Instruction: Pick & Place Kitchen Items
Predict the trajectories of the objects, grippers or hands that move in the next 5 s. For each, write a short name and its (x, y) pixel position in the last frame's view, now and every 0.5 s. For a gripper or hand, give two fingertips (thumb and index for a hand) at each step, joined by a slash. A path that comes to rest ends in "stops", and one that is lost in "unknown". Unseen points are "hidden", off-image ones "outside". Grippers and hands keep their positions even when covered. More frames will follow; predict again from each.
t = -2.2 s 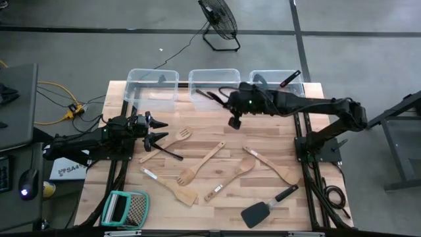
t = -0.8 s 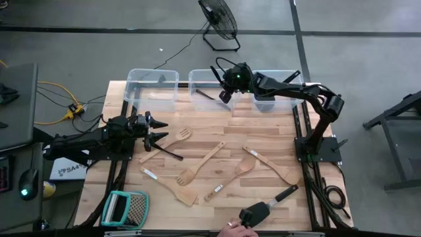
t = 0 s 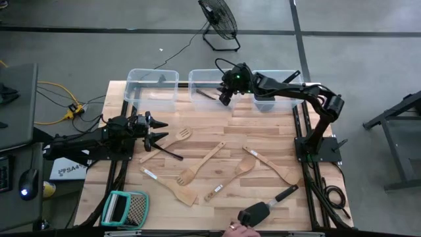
robot's left gripper: (168, 126)/(168, 134) (168, 126)/(168, 134) (168, 126)/(168, 134) (168, 126)/(168, 134) (168, 126)/(168, 134) (168, 126)/(168, 134) (168, 126)/(168, 134) (168, 127)/(168, 135) (167, 127)/(167, 135) (172, 136)/(171, 143) (174, 147)/(172, 155)
robot's right gripper: (218, 89)/(220, 85) (220, 95)/(223, 89) (232, 115)/(233, 107) (240, 127)/(240, 118) (241, 121)/(242, 112) stops

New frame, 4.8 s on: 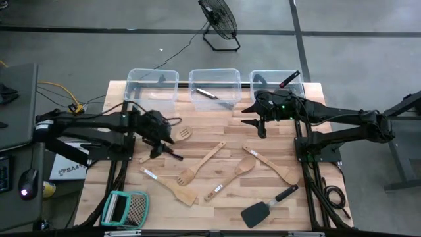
black-handled knife: (167, 151) (167, 151) (167, 151) (167, 151) (167, 151) (167, 151) (170, 150) (174, 148) (182, 142) (193, 128) (201, 109)
robot's left gripper: (174, 143)/(173, 151) (170, 148)/(168, 156) (167, 148)/(165, 157) (167, 148)/(163, 156) (168, 147)/(164, 155) (167, 148)/(166, 151) (166, 150)/(166, 151) (171, 149)/(171, 150) (182, 144)/(182, 145) (194, 126)/(194, 127) (200, 106)/(200, 107)

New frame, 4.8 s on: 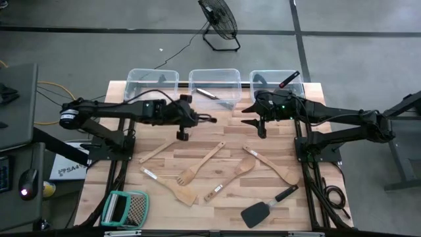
black-handled knife: (198, 118) (205, 96) (213, 90) (218, 88) (215, 91) (210, 94) stops
hand on the left: outside outside outside (192, 233)/(196, 224) (194, 231)/(197, 221) (189, 232)/(191, 223) (180, 235)/(177, 229) outside outside outside outside
robot's left gripper: (198, 115)/(198, 116) (205, 94)/(205, 95) (215, 87)/(214, 89) (218, 85)/(218, 86) (216, 87)/(215, 89) (216, 87)/(215, 90) (216, 85)/(215, 87) (213, 96)/(213, 96) (211, 110)/(211, 110) (198, 123)/(198, 123) (185, 129)/(185, 129)

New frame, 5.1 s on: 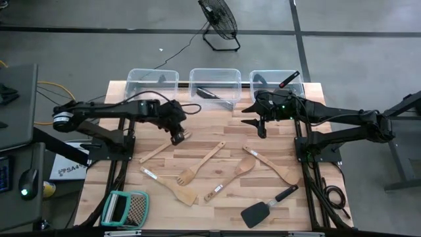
slotted wooden fork: (167, 144) (167, 144) (167, 144) (167, 144) (167, 144) (167, 144) (167, 144) (168, 143) (171, 134) (175, 109) (167, 83)
robot's left gripper: (183, 130)/(184, 131) (170, 133)/(173, 137) (166, 138)/(169, 142) (165, 136)/(170, 144) (164, 139)/(169, 148) (165, 142)/(168, 147) (166, 143)/(167, 146) (169, 141)/(170, 143) (176, 135)/(177, 137) (177, 111)/(179, 114) (164, 76)/(166, 78)

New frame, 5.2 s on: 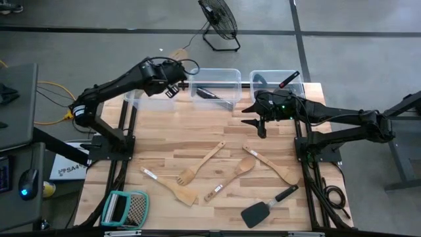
slotted wooden fork: (162, 73) (162, 75) (161, 75) (159, 79) (159, 80) (161, 83) (163, 87) stops
robot's left gripper: (159, 72)/(162, 74) (161, 74)/(163, 76) (159, 74)/(161, 77) (156, 79)/(159, 81) (156, 80)/(159, 83) (156, 80)/(160, 85) (155, 76)/(160, 81) (167, 88)/(172, 94) (174, 110)/(179, 116) (183, 130)/(190, 137) (188, 144)/(195, 151)

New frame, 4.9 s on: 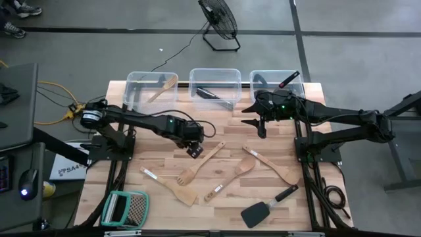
wooden fork: (200, 165) (200, 165) (200, 165) (200, 165) (197, 163) (192, 160) (189, 155) (189, 136) (190, 110) (180, 83) (173, 76)
robot's left gripper: (186, 142)/(194, 148) (193, 156)/(199, 163) (193, 158)/(199, 166) (194, 161)/(200, 169) (194, 161)/(198, 166) (186, 159)/(188, 161) (185, 156)/(186, 159) (183, 146)/(185, 148) (186, 112)/(189, 114) (174, 80)/(177, 83) (165, 76)/(167, 79)

